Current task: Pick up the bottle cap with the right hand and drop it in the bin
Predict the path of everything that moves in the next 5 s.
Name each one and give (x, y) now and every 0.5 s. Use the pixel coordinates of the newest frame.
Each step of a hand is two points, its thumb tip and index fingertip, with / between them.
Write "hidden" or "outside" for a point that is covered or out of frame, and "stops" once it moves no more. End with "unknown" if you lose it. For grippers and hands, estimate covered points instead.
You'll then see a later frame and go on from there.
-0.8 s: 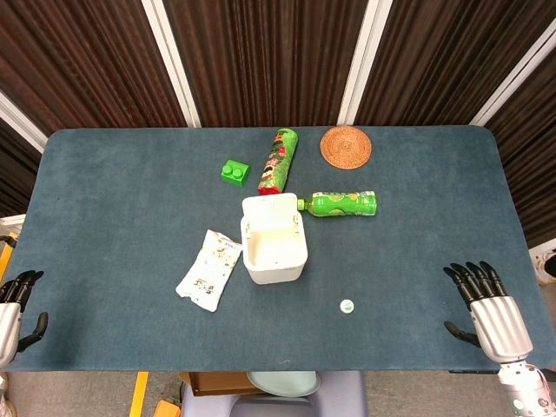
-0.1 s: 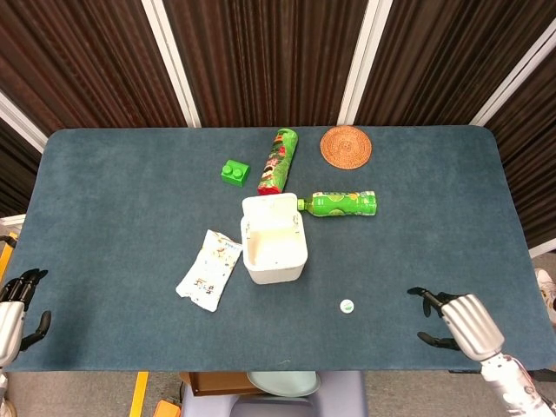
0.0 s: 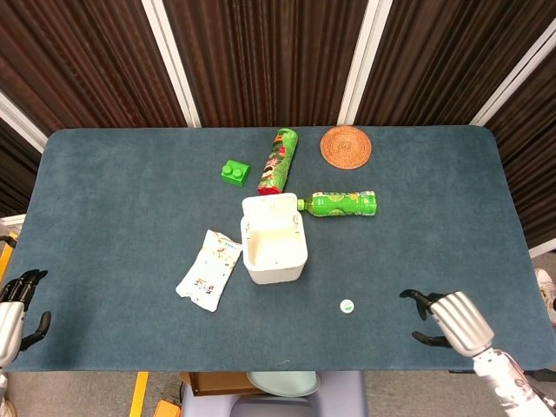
white and green bottle cap: (347, 306) (347, 306) (347, 306) (347, 306) (347, 306) (347, 306) (349, 306) (358, 293) (351, 273) (312, 250) hidden
right robot hand: (414, 334)/(400, 295) (388, 328)/(374, 300) (371, 322)/(358, 296) (363, 321)/(352, 298) (358, 318)/(348, 297) (353, 316)/(343, 298) (351, 315)/(346, 299) (359, 302)/(356, 285) (352, 281)/(350, 263) (312, 260)/(310, 241) (308, 254)/(297, 222)

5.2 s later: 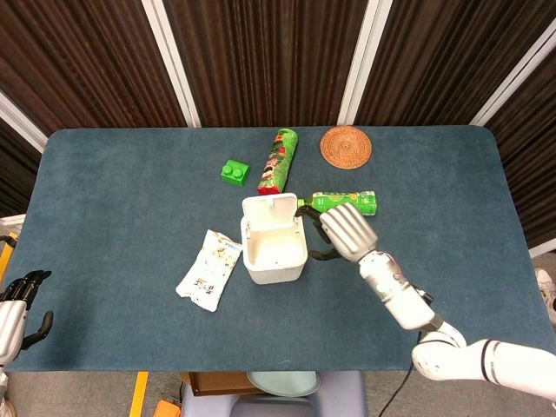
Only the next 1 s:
right robot hand: (310, 253)/(295, 215) (401, 279)/(397, 243) (457, 295)/(462, 242)

